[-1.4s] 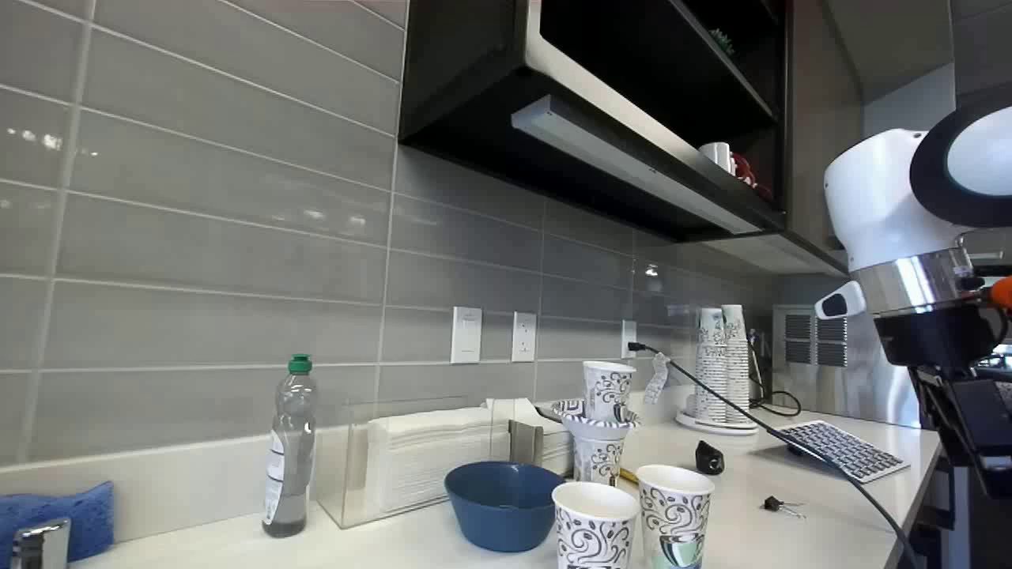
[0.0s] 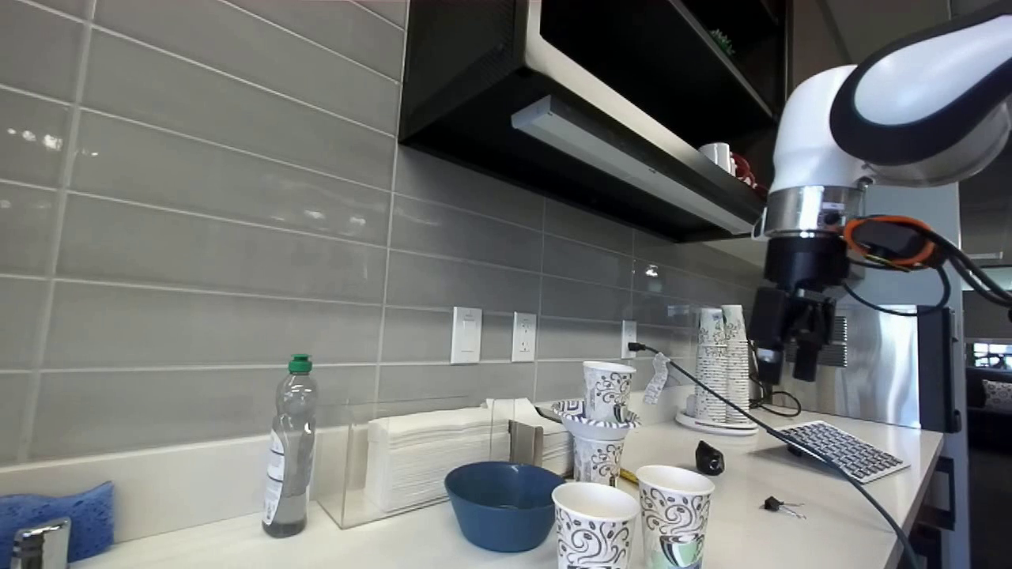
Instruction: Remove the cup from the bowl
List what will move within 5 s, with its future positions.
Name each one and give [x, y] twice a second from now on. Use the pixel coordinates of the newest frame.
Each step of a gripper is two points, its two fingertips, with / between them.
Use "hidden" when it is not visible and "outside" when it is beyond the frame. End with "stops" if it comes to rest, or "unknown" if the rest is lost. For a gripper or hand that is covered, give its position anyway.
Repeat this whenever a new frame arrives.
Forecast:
patterned white paper cup: [607, 390] [607, 390] [607, 390] [607, 390] [607, 390] [607, 390] [608, 391] [607, 390] [598, 380] [608, 352] [632, 342]
gripper: [804, 380]/[770, 384] [743, 345]/[699, 344] [721, 351]/[669, 345] [675, 361]/[623, 352] [663, 367]/[613, 358] [669, 374]/[618, 365] [665, 381]/[630, 376] [642, 373]/[635, 372] [627, 356]/[626, 356] [634, 329]/[633, 328] [672, 317]/[671, 316]

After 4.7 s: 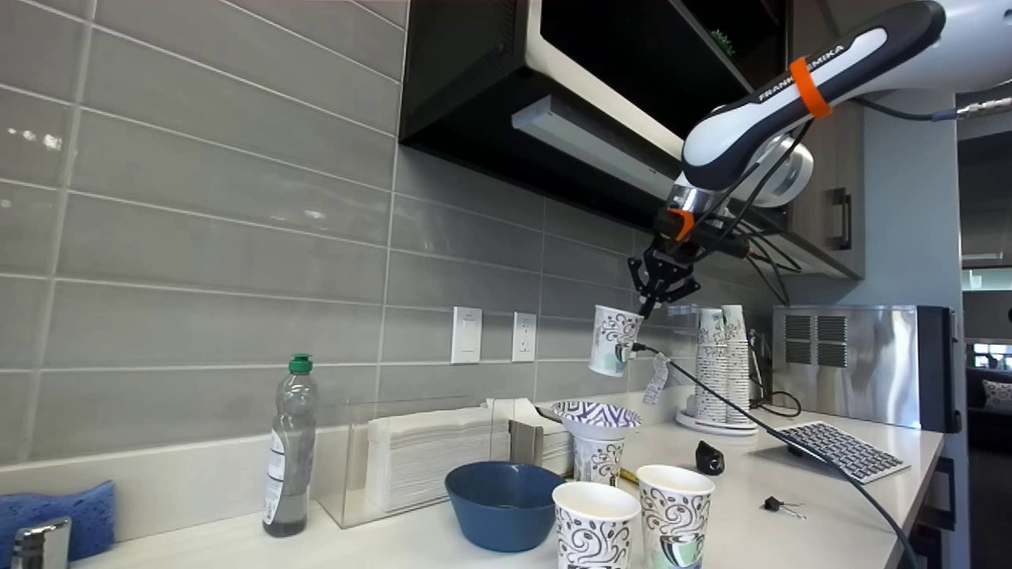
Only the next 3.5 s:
patterned white paper cup: [613, 341] [642, 343] [659, 363] [695, 408] [719, 456] [732, 492] stops
gripper: [645, 319]/[644, 318] [675, 317]/[674, 317] [684, 335]/[683, 335] [723, 376]/[722, 376] [740, 423]/[739, 423] [752, 453]/[749, 453] [762, 437]/[739, 436] [780, 393]/[749, 388]

